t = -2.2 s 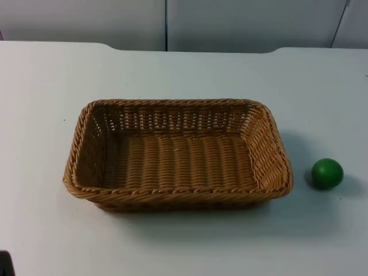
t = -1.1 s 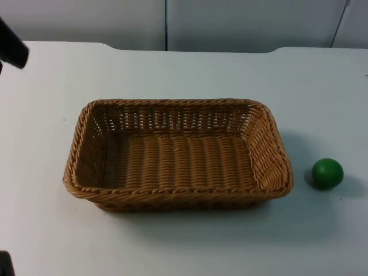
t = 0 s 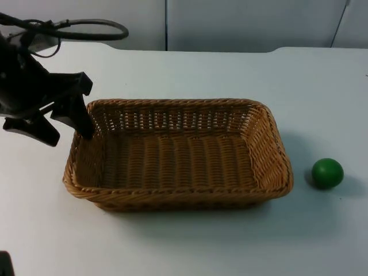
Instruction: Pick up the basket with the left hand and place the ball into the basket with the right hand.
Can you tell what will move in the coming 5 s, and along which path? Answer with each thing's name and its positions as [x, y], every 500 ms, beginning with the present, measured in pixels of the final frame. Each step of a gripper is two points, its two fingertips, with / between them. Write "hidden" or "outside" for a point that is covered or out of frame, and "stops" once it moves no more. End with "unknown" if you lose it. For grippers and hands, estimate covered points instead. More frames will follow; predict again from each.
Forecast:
brown wicker basket: [178, 154] [174, 148] [165, 130] [155, 112] [150, 107] [151, 122] [151, 120] [152, 118] [152, 114] [149, 106] [145, 97]
robot's left gripper: [61, 143]/[90, 137] [83, 168]/[89, 166] [79, 138]/[84, 137] [72, 84]/[78, 82] [52, 98]/[58, 96] [58, 126]/[64, 124] [63, 125]/[69, 122] [63, 124]/[69, 122] [63, 124]/[69, 122] [62, 118]/[68, 116] [59, 105]/[64, 103]

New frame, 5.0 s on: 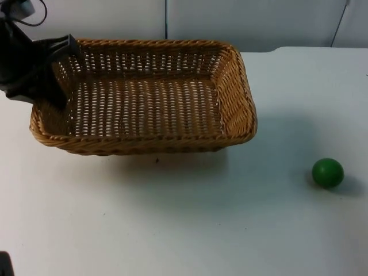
brown wicker basket: [145, 97] [141, 89] [141, 86] [144, 93] [145, 95] [147, 98] [151, 106] [160, 109] [168, 108] stops
green ball: [327, 174] [327, 174] [327, 174] [327, 174] [327, 174] [321, 143] [270, 70] [198, 64] [154, 90] [157, 92] [164, 102]
robot's left gripper: [59, 105]/[64, 103] [55, 96]/[61, 94] [55, 94]/[61, 92] [59, 104]/[65, 102] [59, 104]/[65, 102] [60, 107]/[66, 105] [63, 117]/[69, 114] [70, 122]/[76, 119] [75, 123]/[80, 120] stops
robot's right gripper: outside [332, 105]/outside [322, 129]/[358, 131] [313, 163]/[348, 164] [308, 180]/[343, 182] [307, 164]/[332, 166] [272, 35]/[297, 37] [148, 60]/[174, 55] [136, 100]/[160, 93] [140, 96]/[163, 88] [144, 95]/[175, 85]

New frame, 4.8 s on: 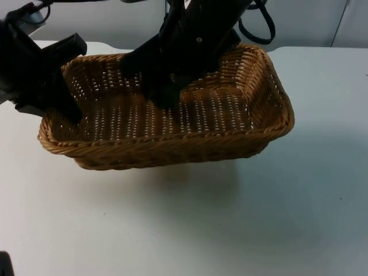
brown wicker basket: [167, 109] [166, 109] [166, 109] [164, 110] [166, 122] [178, 148] [182, 151] stops
green ball: [164, 95] [164, 112] [121, 116] [95, 115] [98, 131] [107, 168] [113, 171] [116, 169] stops
robot's left gripper: [74, 123]/[80, 120] [74, 123]/[79, 120] [73, 123]/[79, 120] [72, 124]/[78, 121] [70, 124]/[75, 122] [89, 144]/[95, 142] [100, 157]/[106, 155] [92, 141]/[122, 131] [66, 73]/[89, 70] outside outside
robot's right gripper: [145, 94]/[173, 85] [155, 72]/[169, 68] outside outside stops

